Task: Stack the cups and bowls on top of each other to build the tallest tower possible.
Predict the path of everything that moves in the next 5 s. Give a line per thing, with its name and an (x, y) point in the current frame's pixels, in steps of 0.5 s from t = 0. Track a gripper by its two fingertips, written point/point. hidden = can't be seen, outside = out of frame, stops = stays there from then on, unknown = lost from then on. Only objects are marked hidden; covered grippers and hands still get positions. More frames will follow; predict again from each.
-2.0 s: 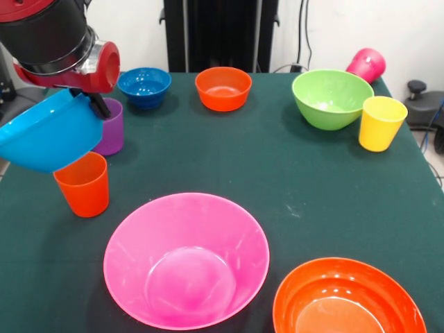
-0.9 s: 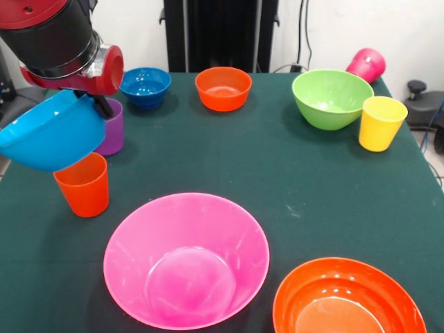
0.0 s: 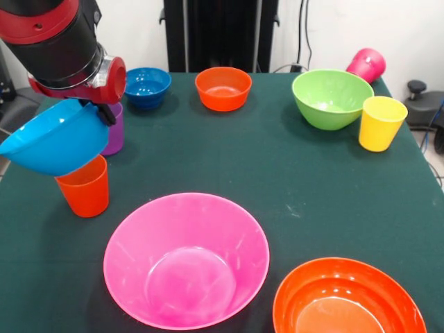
large light blue bowl: (54, 137) (51, 136) (50, 142) (48, 146) (49, 146) (50, 149) (52, 151) stops
gripper: (107, 126)/(107, 126) (103, 125)/(103, 125) (103, 130)/(103, 130) (101, 136)/(101, 136) (103, 137)/(103, 137) (103, 140)/(103, 140) (107, 145)/(107, 145) stops

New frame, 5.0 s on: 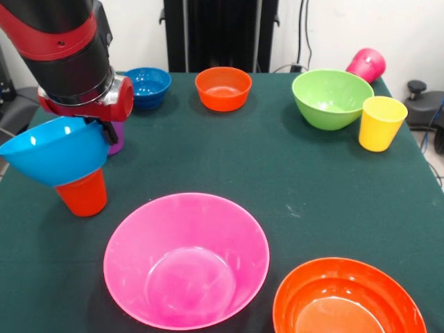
large light blue bowl: (54, 151) (59, 153) (62, 153) (62, 153) (62, 153) (62, 153) (64, 154) (68, 154) stops
gripper: (110, 145)/(110, 145) (114, 151)/(114, 151) (116, 152)/(116, 152) (117, 152)/(117, 152) (117, 152)/(117, 152) (117, 152)/(117, 152) (117, 152)/(117, 152) (134, 155)/(106, 152) (139, 155)/(110, 153) (140, 156)/(111, 153) (151, 152)/(123, 150)

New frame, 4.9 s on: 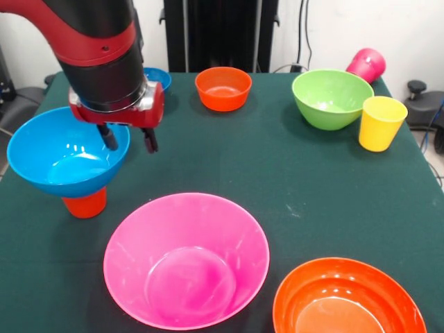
gripper: (149, 153)/(121, 151) (167, 146)/(137, 144) (167, 144)/(137, 142) (163, 138)/(132, 136) (161, 134)/(130, 132) (164, 136)/(133, 134) (167, 137)/(137, 134) (174, 139)/(143, 136) (180, 140)/(149, 137) (190, 145)/(161, 142) (197, 155)/(168, 152)

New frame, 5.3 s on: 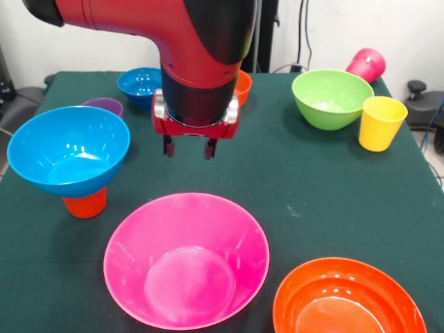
gripper: (205, 159)/(177, 157) (217, 177)/(188, 177) (232, 194)/(206, 203) (229, 202)/(207, 215) (228, 202)/(206, 216) (226, 199)/(203, 213) (199, 197)/(198, 197) (185, 191)/(185, 191) (174, 188)/(174, 188) (174, 183)/(166, 187) (183, 177)/(157, 188)

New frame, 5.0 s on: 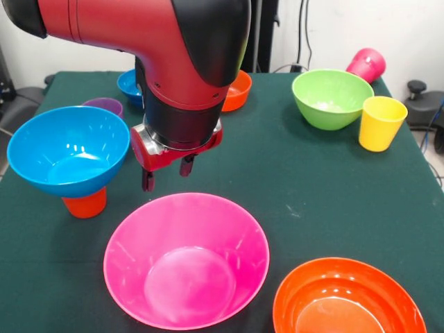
gripper: (184, 177)/(157, 188) (185, 176)/(159, 187) (186, 175)/(161, 186) (188, 178)/(163, 188) (188, 185)/(163, 196) (189, 186)/(163, 197) (194, 186)/(169, 198) (208, 194)/(185, 206) (219, 200)/(197, 212) stops

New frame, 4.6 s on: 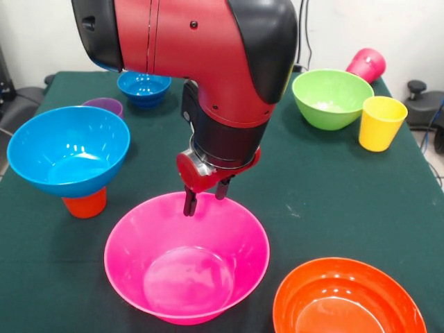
gripper: (220, 200)/(198, 212) (220, 200)/(197, 212) (219, 200)/(197, 211) (220, 200)/(197, 211) (222, 193)/(200, 205) (227, 187)/(206, 199) (227, 185)/(206, 197) (228, 191)/(208, 203) (231, 199)/(211, 211) (231, 205)/(211, 217) (219, 204)/(205, 213)

